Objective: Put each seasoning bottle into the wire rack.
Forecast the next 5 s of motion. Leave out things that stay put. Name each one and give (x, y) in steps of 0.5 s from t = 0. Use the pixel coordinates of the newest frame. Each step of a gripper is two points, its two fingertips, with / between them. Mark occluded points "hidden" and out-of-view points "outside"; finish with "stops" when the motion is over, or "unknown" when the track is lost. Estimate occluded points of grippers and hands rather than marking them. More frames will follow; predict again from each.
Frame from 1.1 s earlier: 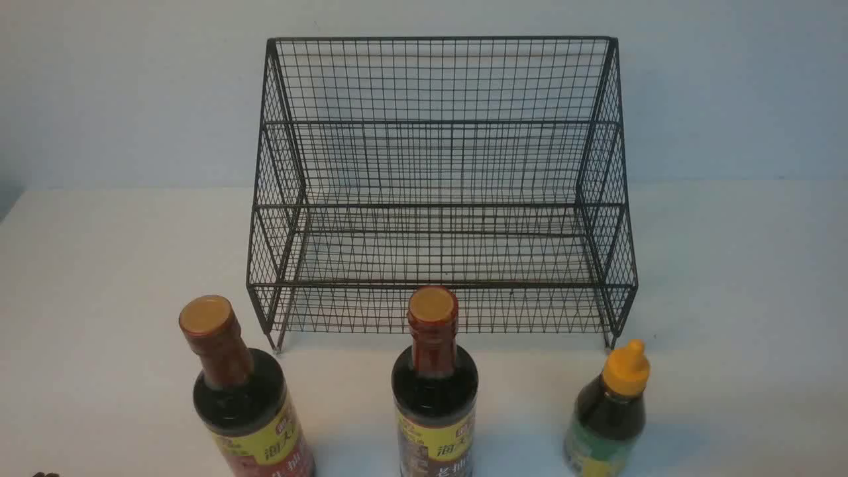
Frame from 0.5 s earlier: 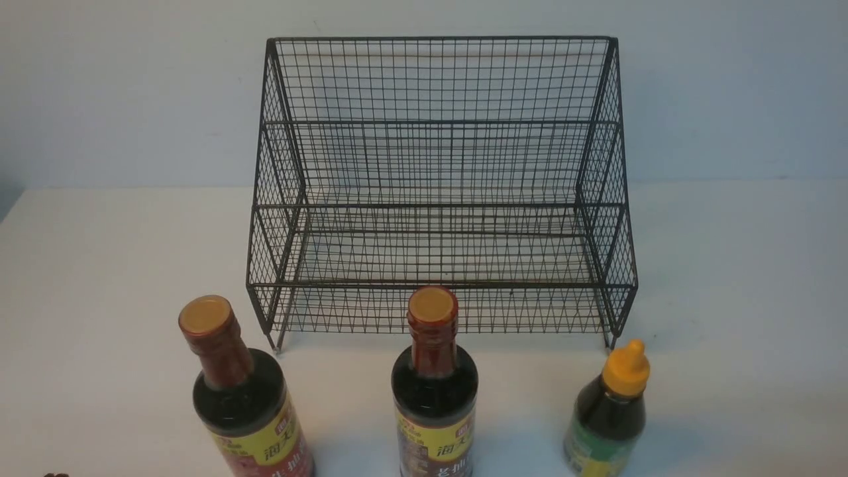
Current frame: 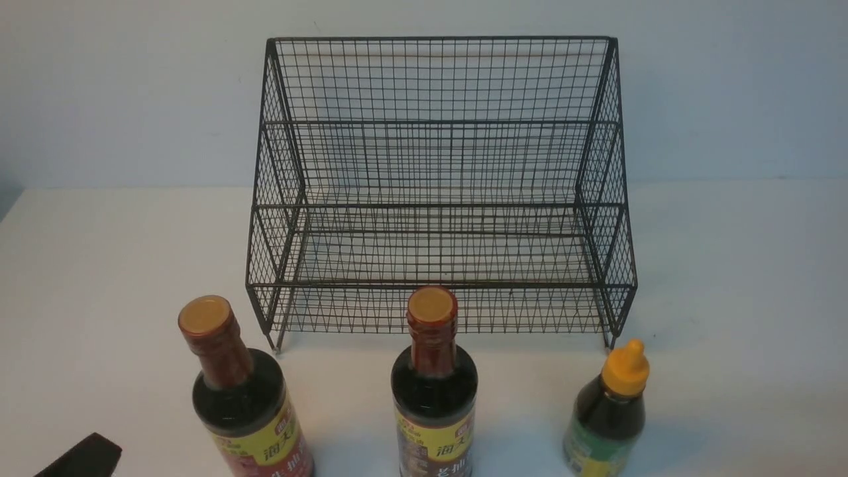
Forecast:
soy sauce bottle with red label: (246, 407) (246, 407) (242, 361) (238, 315) (250, 219) (280, 139) (311, 195) (340, 228) (341, 228) (355, 227) (354, 227)
robot's left gripper: (101, 450)/(101, 450) (88, 326)/(99, 331) (177, 318)/(244, 361) (224, 288)/(250, 301) (224, 5)/(255, 20) outside (322, 56)/(343, 64) (330, 129)/(347, 139) (330, 126)/(347, 136) (338, 111)/(365, 123) (223, 83)/(242, 89)

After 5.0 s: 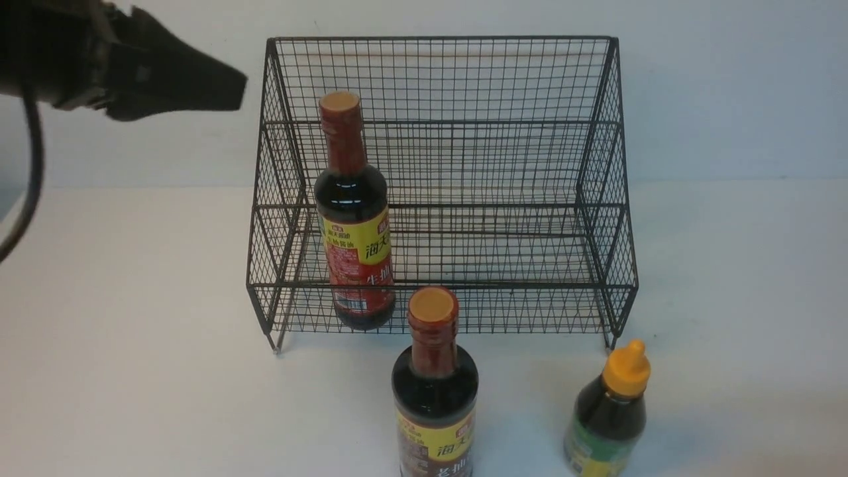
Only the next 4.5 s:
robot's left gripper: (223, 83)/(242, 89) (156, 304)/(156, 304) (137, 358)/(137, 358) (137, 362)/(137, 362) (52, 440)/(52, 440) (36, 474)/(36, 474) outside stops

